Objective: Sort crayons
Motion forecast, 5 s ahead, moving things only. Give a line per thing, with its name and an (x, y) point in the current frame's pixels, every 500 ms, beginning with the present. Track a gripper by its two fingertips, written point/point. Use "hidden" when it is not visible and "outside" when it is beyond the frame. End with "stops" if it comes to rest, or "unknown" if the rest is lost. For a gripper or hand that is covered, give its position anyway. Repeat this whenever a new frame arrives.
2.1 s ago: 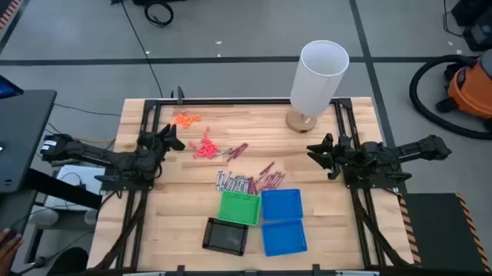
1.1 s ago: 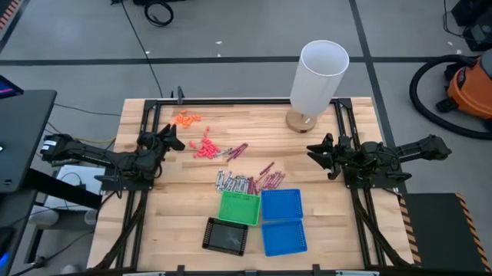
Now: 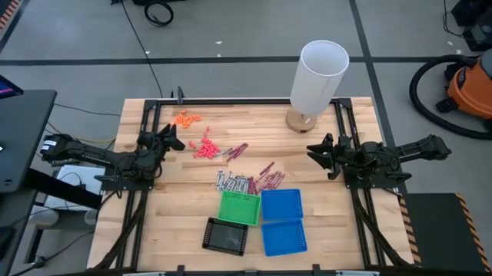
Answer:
robot's left gripper: (171, 125)/(176, 125) (171, 125)/(176, 125) (171, 125)/(176, 125) (185, 130)/(189, 132) (185, 130)/(189, 132) (193, 133)/(196, 138) (208, 136)/(211, 143) (215, 145)/(217, 152) stops
robot's right gripper: (307, 152)/(306, 146) (307, 152)/(307, 146) (307, 152)/(306, 146) (313, 145)/(312, 140) (314, 139)/(313, 135) (302, 144)/(303, 139) (281, 145)/(283, 139) (267, 153)/(269, 146) (269, 167)/(268, 160) (269, 167)/(267, 161) (264, 163)/(263, 157)

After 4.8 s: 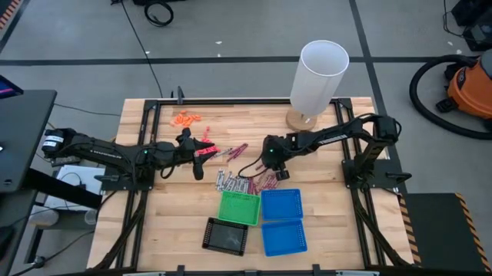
robot's left gripper: (215, 145)/(217, 152) (215, 145)/(218, 152) (215, 145)/(217, 152) (215, 145)/(217, 152) (215, 145)/(217, 152) (215, 145)/(217, 152) (215, 145)/(218, 152) (215, 140)/(217, 147) (215, 137)/(218, 144) (226, 139)/(229, 146) (229, 144)/(232, 151)
robot's right gripper: (268, 165)/(267, 159) (263, 166)/(262, 160) (263, 163)/(263, 162) (263, 161)/(263, 160) (255, 166)/(255, 165) (256, 177)/(256, 176) (263, 181)/(262, 180) (281, 191)/(281, 190) (294, 199)/(294, 198) (287, 202)/(287, 199) (286, 202)/(286, 199)

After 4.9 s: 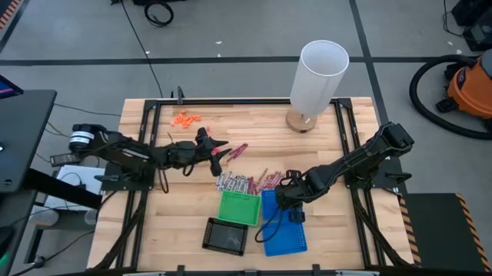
gray crayon: (223, 153) (223, 153) (223, 153) (223, 153) (223, 153) (226, 148) (229, 144) (232, 140) (236, 138) (232, 125) (236, 140)
robot's left gripper: (229, 143)/(232, 149) (229, 148)/(231, 155) (224, 154)/(226, 160) (221, 152)/(224, 158) (225, 148)/(227, 154) (223, 151)/(225, 155) (222, 149)/(222, 150) (235, 138)/(235, 138) (241, 139)/(241, 140) (234, 120)/(234, 121) (240, 134)/(241, 135)
robot's right gripper: (286, 202)/(286, 199) (287, 202)/(287, 199) (287, 195)/(287, 192) (282, 187)/(282, 182) (280, 188)/(280, 183) (279, 188)/(279, 183) (279, 187)/(279, 182) (278, 180)/(278, 176) (277, 156)/(278, 152) (272, 140)/(273, 136) (272, 140)/(272, 136)

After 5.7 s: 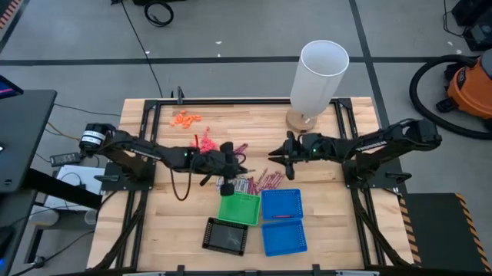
gray crayon: (244, 172) (243, 189) hidden (249, 178) (259, 174) (259, 145) (253, 162) (242, 182) (236, 194) (235, 205) (234, 213)
robot's left gripper: (247, 171)/(247, 172) (243, 189)/(243, 190) (243, 190)/(243, 191) (253, 175)/(253, 177) (258, 175)/(259, 176) (261, 135)/(261, 135) (257, 161)/(257, 162) (245, 181)/(246, 182) (244, 186)/(244, 187) (242, 193)/(243, 194) (240, 205)/(240, 207)
robot's right gripper: (268, 158)/(269, 154) (270, 166)/(271, 162) (267, 151)/(268, 147) (267, 129)/(268, 126) (277, 140)/(278, 137) (271, 122)/(272, 119) (283, 136)/(284, 133) (283, 135)/(283, 133) (282, 138)/(282, 136) (282, 141)/(282, 138) (280, 144)/(280, 141)

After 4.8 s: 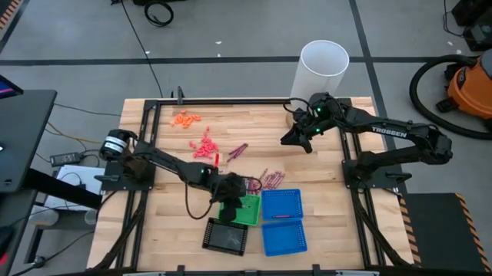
robot's left gripper: (242, 204)/(242, 206) (240, 202)/(241, 209) (242, 174)/(245, 179) (238, 145)/(242, 150) (236, 142)/(239, 148) (237, 139)/(241, 143) (236, 141)/(240, 145) (238, 142)/(242, 146) (238, 142)/(241, 147) (237, 145)/(238, 146) (236, 144)/(236, 144)
robot's right gripper: (281, 143)/(280, 141) (280, 144)/(280, 141) (279, 145)/(279, 142) (273, 152)/(273, 146) (273, 155)/(274, 148) (269, 151)/(270, 144) stops

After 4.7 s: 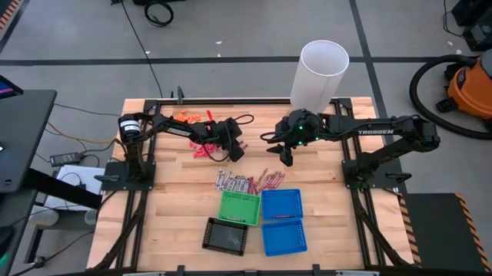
purple crayon: (235, 146) (243, 158) (251, 170) (258, 182) (272, 196) (283, 208) stops
robot's left gripper: (237, 145)/(237, 145) (239, 144)/(239, 144) (245, 169)/(246, 170) (262, 179)/(262, 179) (287, 198)/(287, 198) (289, 199)/(291, 205) (250, 176)/(253, 183) (223, 172)/(227, 175) (213, 175)/(219, 176) stops
robot's right gripper: (267, 150)/(268, 143) (270, 143)/(271, 136) (273, 146)/(274, 139) (278, 149)/(280, 143) (285, 137)/(288, 130) (284, 139)/(287, 133) (284, 140)/(286, 133) (283, 139)/(286, 133) (283, 139)/(286, 132) (283, 138)/(285, 132) (280, 136)/(283, 129)

